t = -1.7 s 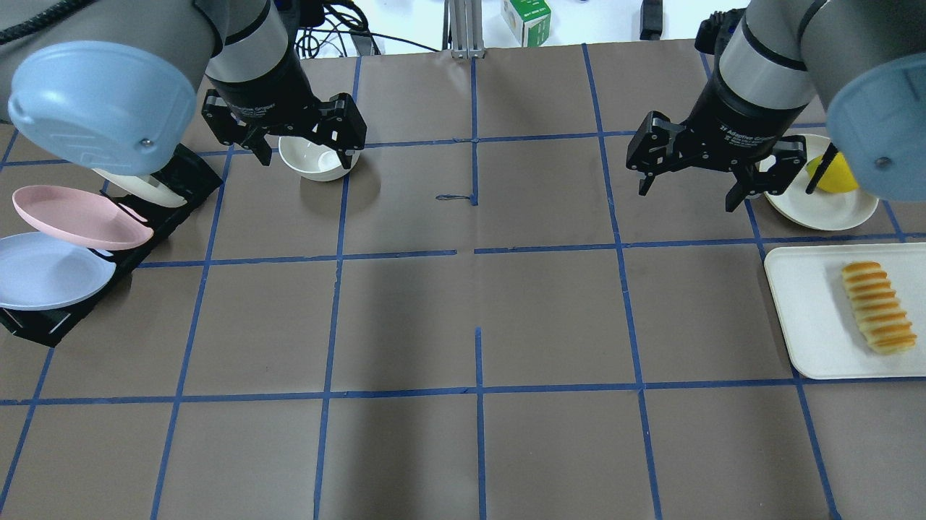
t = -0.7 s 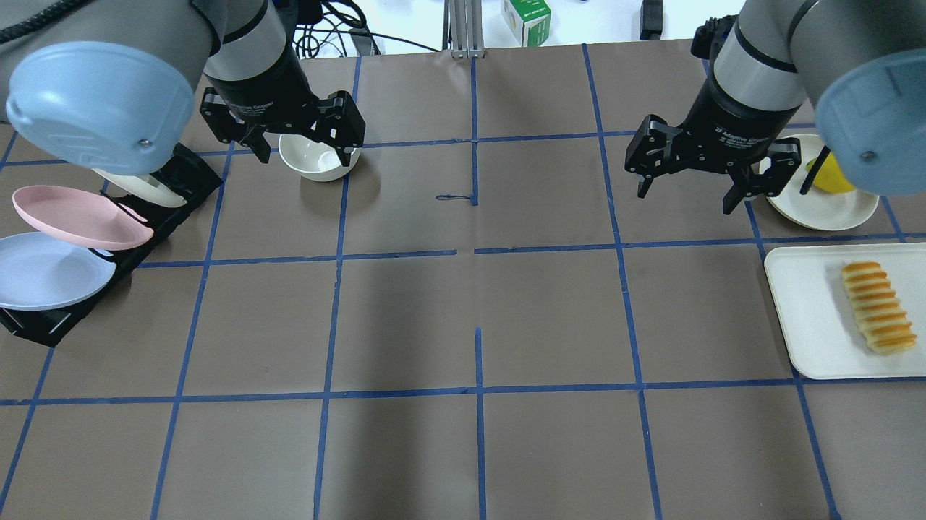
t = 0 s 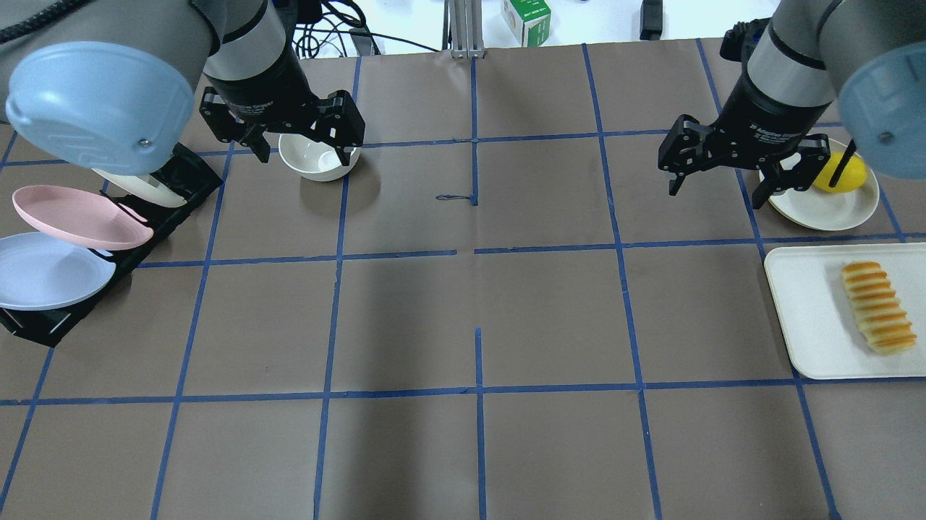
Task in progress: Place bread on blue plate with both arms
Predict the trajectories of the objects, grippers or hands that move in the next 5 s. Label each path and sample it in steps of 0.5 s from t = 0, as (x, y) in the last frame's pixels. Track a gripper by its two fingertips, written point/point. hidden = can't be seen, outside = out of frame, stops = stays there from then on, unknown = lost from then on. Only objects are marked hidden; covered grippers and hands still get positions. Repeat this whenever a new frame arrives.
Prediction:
robot's left gripper: (270, 156)/(344, 158) (270, 154)/(344, 156) (271, 151)/(345, 153) (271, 151)/(345, 153) (269, 151)/(343, 154) (268, 150)/(341, 153) (259, 145)/(330, 143) (252, 152)/(324, 151) (251, 155)/(324, 154) (249, 156)/(321, 155) (154, 144)/(228, 133)
robot's right gripper: (677, 191)/(753, 204) (748, 202)/(824, 214) (815, 224)/(892, 233) (840, 245)/(913, 248) (851, 271)/(920, 273) (862, 288)/(925, 288) (863, 290)/(923, 287) (855, 295)/(912, 289) (847, 301)/(902, 295) (844, 304)/(894, 299) (860, 305)/(873, 304)

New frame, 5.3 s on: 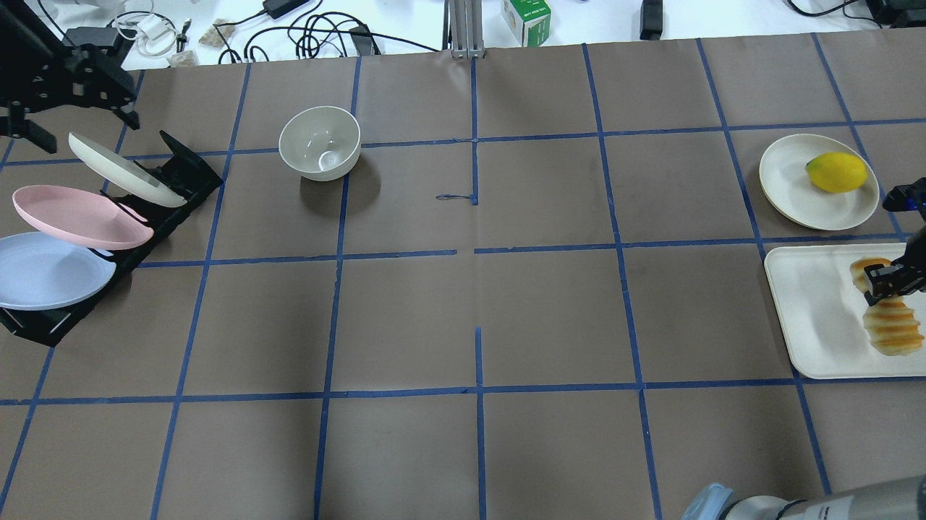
ridged bread loaf: (886, 306) (886, 290) (863, 275) (772, 247) (680, 220) (598, 194) (603, 191) (612, 189) (612, 191) (604, 196) (589, 197)
blue plate: (43, 270) (43, 270) (43, 270) (41, 271) (38, 272) (34, 272) (14, 283) (10, 306) (81, 280) (204, 222) (340, 192)
robot's left gripper: (51, 147)/(128, 124) outside/(0, 176) outside outside outside outside outside outside outside (129, 236)/(129, 236) (273, 203)/(273, 203)
robot's right gripper: (870, 301)/(881, 300) (872, 283)/(881, 282) (847, 267)/(857, 266) (791, 235)/(801, 235) (663, 210)/(674, 211) (597, 180)/(607, 182) (601, 178)/(612, 179) (608, 175)/(619, 176) (607, 176)/(617, 177) (600, 187)/(610, 187) (579, 184)/(589, 184)

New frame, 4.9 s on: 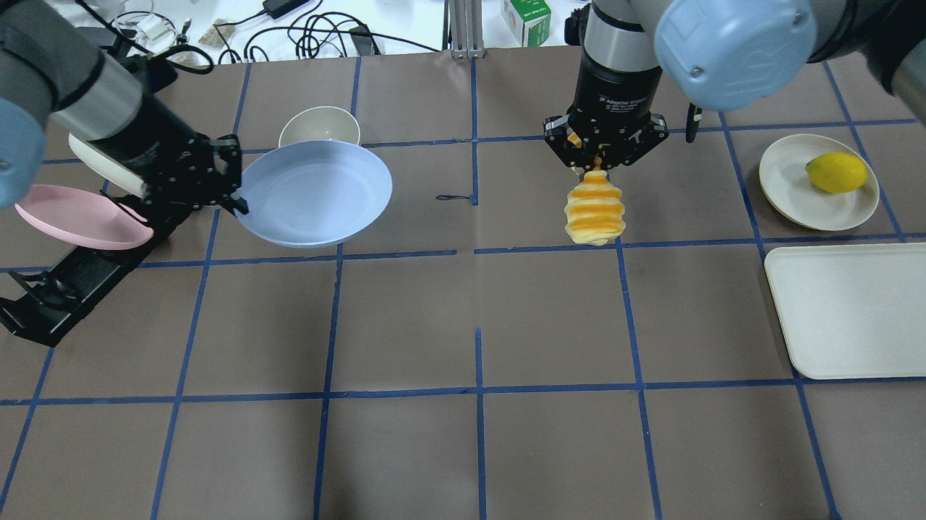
ridged bread loaf: (593, 198) (573, 196) (548, 201) (524, 208) (503, 218) (485, 232) (483, 250) (481, 247) stops
blue plate: (313, 194) (435, 190) (474, 227) (479, 245) stops
robot's left gripper: (240, 210)/(240, 210) (378, 209)/(378, 209) (418, 236)/(418, 236) (422, 249)/(425, 248) (366, 232)/(408, 226) (313, 208)/(379, 201) (261, 183)/(334, 172) (243, 177)/(316, 166) (239, 178)/(312, 167) (223, 175)/(298, 166) (213, 176)/(288, 167)
robot's right gripper: (586, 186)/(596, 186) (566, 183)/(575, 183) (543, 187)/(552, 186) (518, 193)/(526, 193) (496, 205)/(504, 204) (478, 219)/(485, 219) (476, 238)/(485, 238) (461, 237)/(497, 235) (454, 225)/(505, 223) (507, 189)/(565, 189) (626, 180)/(700, 183)

